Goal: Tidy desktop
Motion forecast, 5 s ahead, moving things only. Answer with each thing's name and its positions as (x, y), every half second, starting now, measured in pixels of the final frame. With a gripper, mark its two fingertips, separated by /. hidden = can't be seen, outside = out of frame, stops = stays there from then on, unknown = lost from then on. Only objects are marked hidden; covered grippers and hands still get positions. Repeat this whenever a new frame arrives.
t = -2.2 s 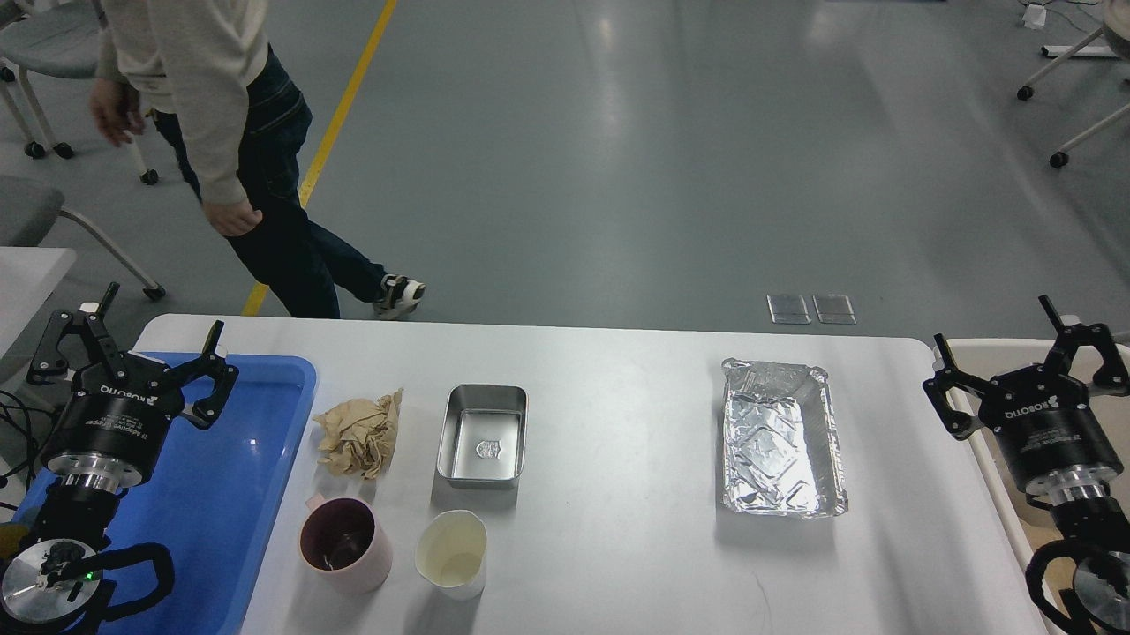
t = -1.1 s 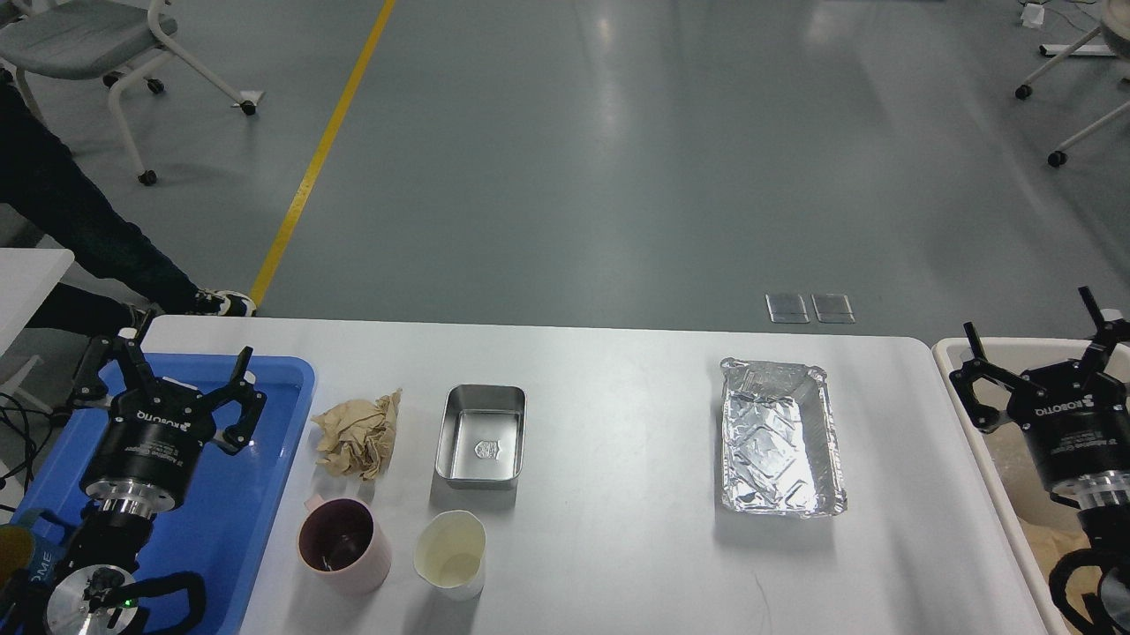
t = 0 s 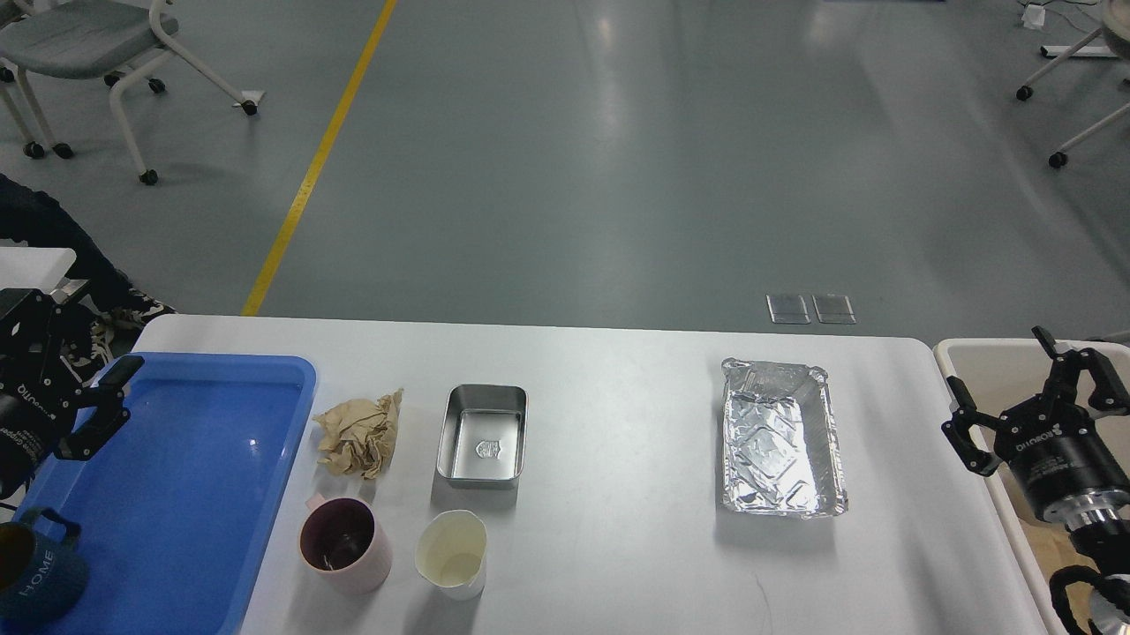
pink mug: (344, 543) (344, 543) (344, 543) (344, 543) (344, 543) (344, 543) (344, 543) (346, 543) (352, 545) (353, 537) (282, 504)
robot's left gripper: (91, 280)/(132, 351) outside outside (63, 340)/(17, 396) (141, 381)/(91, 426) (339, 461)/(287, 487) (303, 477)/(247, 497) (320, 532)/(276, 545) (327, 546)/(313, 551) (342, 549)/(342, 549) (271, 495)/(271, 495)

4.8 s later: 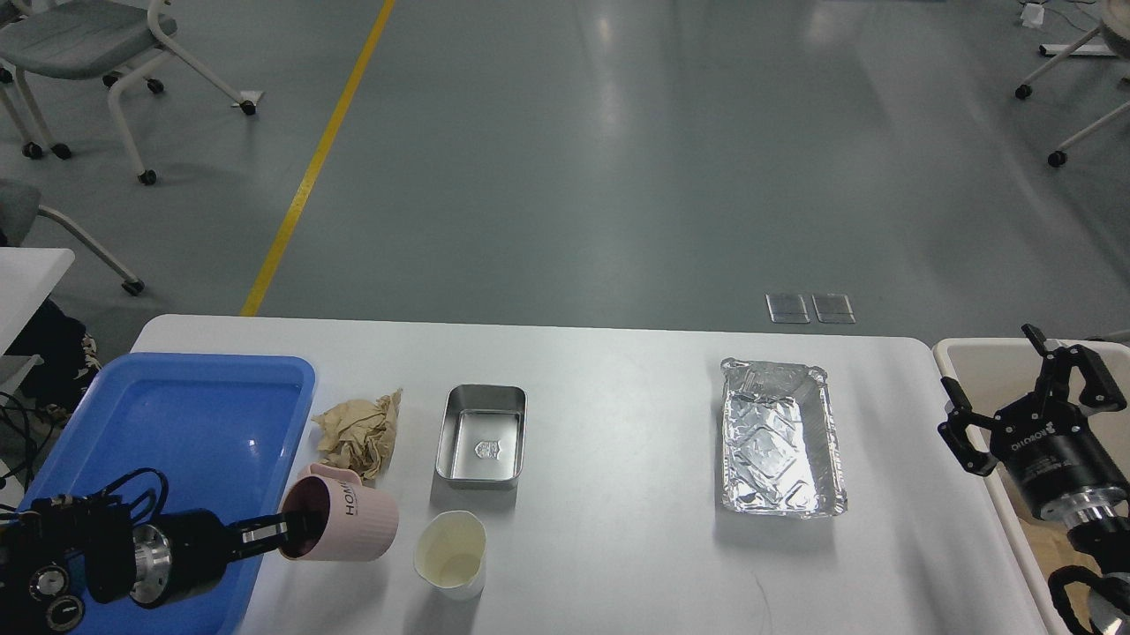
pink mug: (339, 517) (160, 477) (124, 504) (149, 544) (159, 550) (168, 555) stops
robot's left gripper: (313, 513)/(313, 513) (151, 476)/(151, 476) (102, 503)/(102, 503) (112, 546)/(112, 546) (153, 558)/(101, 574) (167, 546)/(104, 566) (149, 369)/(91, 387) (134, 310)/(75, 326) (227, 337)/(179, 359) (353, 364)/(308, 386) (425, 393)/(377, 402)

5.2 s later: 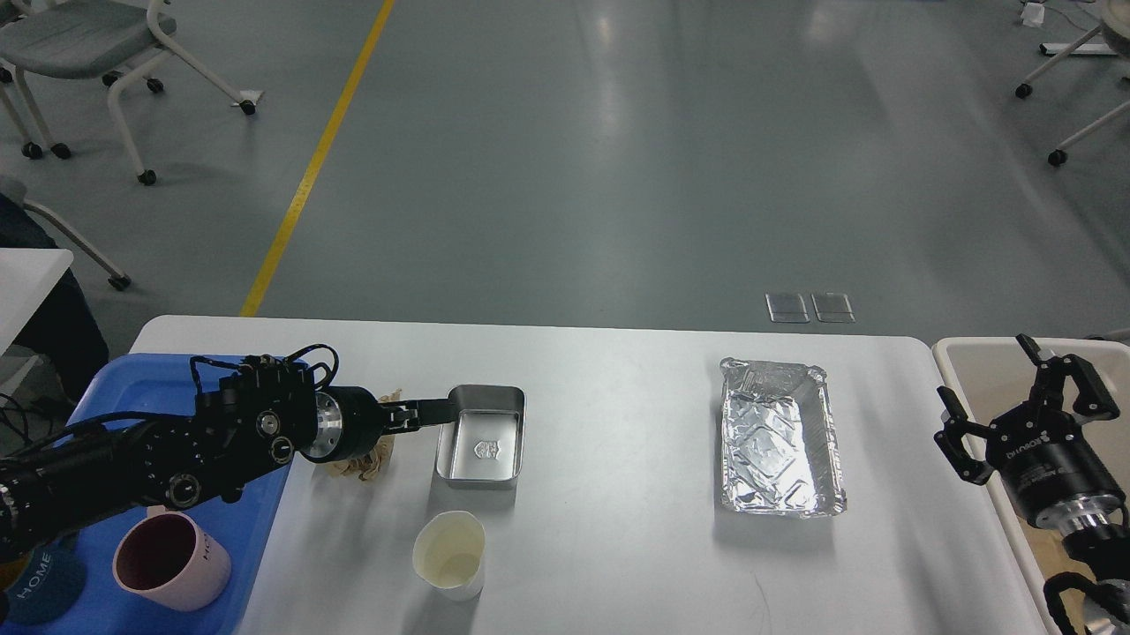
small steel container: (482, 436) (482, 436) (483, 436) (488, 434) (474, 398) (384, 295) (221, 326) (163, 381) (186, 400) (214, 424) (222, 428)
robot's left gripper: (451, 405)/(403, 413) (470, 423)/(424, 426) (466, 449)/(437, 450) (460, 457)/(460, 457) (447, 419)/(447, 419) (349, 309)/(349, 309) (149, 337)/(149, 337) (100, 414)/(98, 414) (154, 429)/(151, 429) (182, 450)/(178, 451) (208, 443)/(145, 455)

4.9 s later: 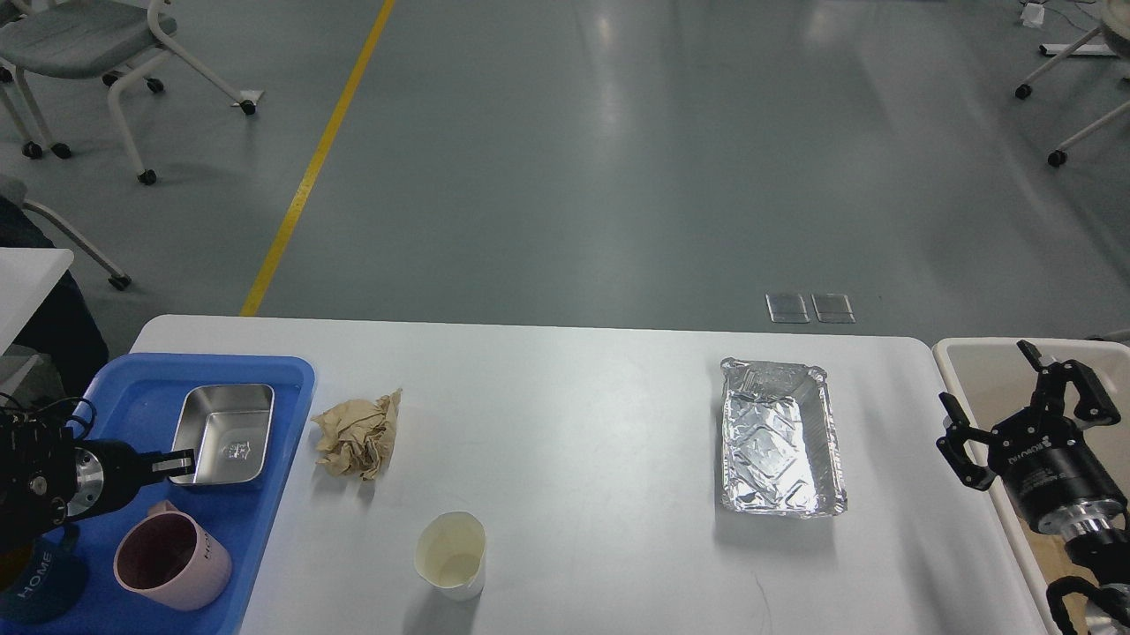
small steel container: (222, 436) (224, 414) (227, 416) (220, 421) (210, 421) (209, 402) (214, 405) (216, 407) (216, 404) (222, 407) (230, 411)
robot's left gripper: (205, 454)/(151, 463) (214, 434)/(149, 447) (216, 434)/(149, 448) (192, 450)/(172, 454) (194, 436)/(128, 448) (199, 421)/(130, 437) (205, 423)/(137, 439) (205, 425)/(137, 440) (206, 423)/(138, 438) (203, 419)/(135, 435) (132, 237)/(100, 292)

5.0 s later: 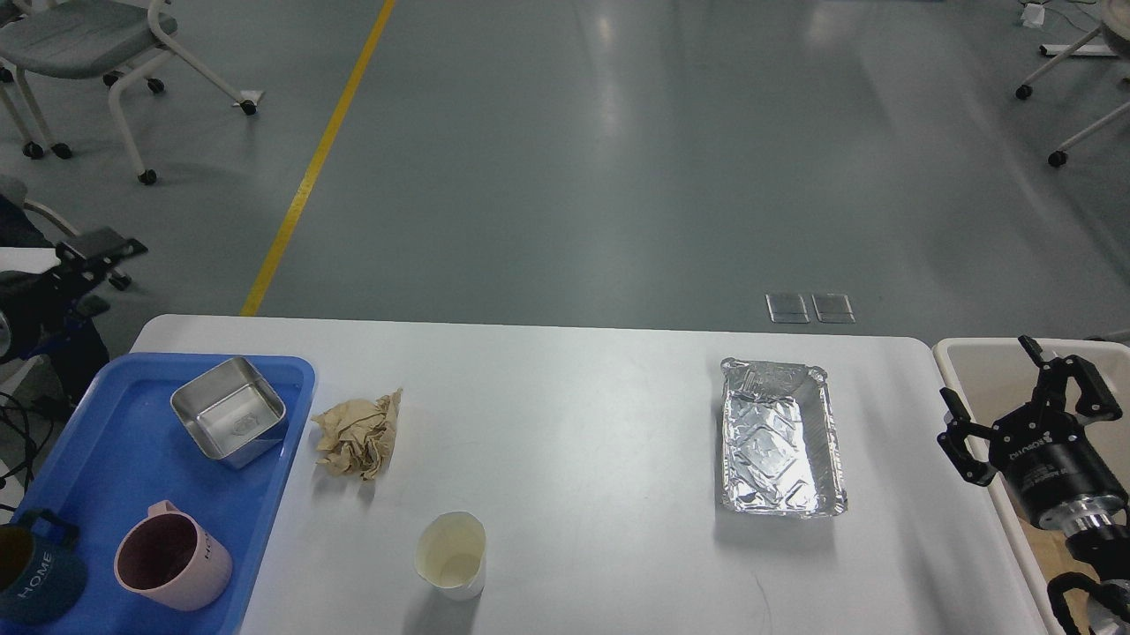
robot's left gripper: (145, 262)/(105, 312) (171, 183)/(184, 256) (205, 248)/(249, 315) (140, 280)/(214, 334) (89, 306)/(171, 354) (89, 300)/(175, 343) (92, 304)/(178, 348) (100, 309)/(185, 351) (102, 316)/(186, 358) (103, 322)/(184, 366) (111, 326)/(190, 370)
robot's right gripper: (1019, 330)/(947, 377) (1027, 328)/(956, 377) (1090, 287)/(1024, 346) (1125, 198)/(1098, 265) outside outside outside outside (1042, 356)/(1099, 384) (888, 450)/(925, 492) (812, 492)/(844, 539)

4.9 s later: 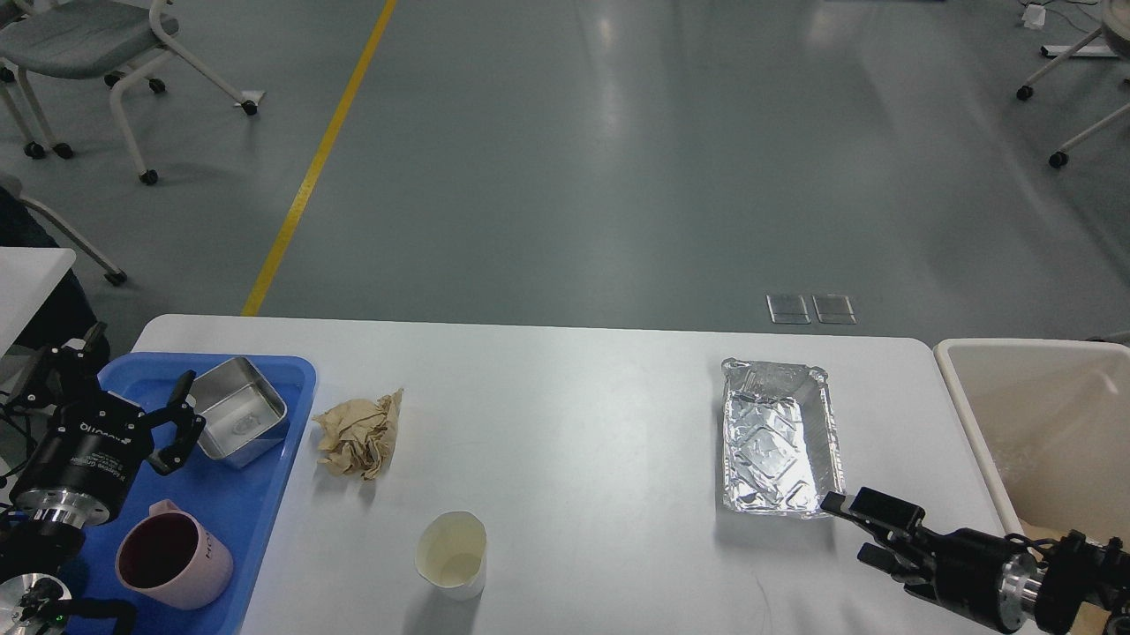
aluminium foil tray: (780, 439) (780, 439) (778, 431) (776, 422) (735, 416) (765, 432) (808, 440) (760, 472) (655, 492) (586, 485) (600, 473)
robot's left gripper: (110, 326)/(189, 369) (112, 327)/(191, 371) (112, 327)/(192, 371) (110, 331)/(190, 375) (110, 335)/(189, 379) (109, 338)/(188, 382) (110, 337)/(189, 381) (107, 337)/(186, 381) (102, 342)/(180, 387) (100, 338)/(174, 386) (58, 298)/(126, 351)
robot's right gripper: (820, 493)/(854, 539) (795, 479)/(822, 530) (774, 464)/(798, 517) (746, 468)/(759, 495) (767, 477)/(767, 477) (786, 483)/(786, 483) (869, 485)/(869, 485) (868, 503)/(868, 503) (724, 513)/(724, 513) (664, 495)/(664, 495) (678, 487)/(678, 487)

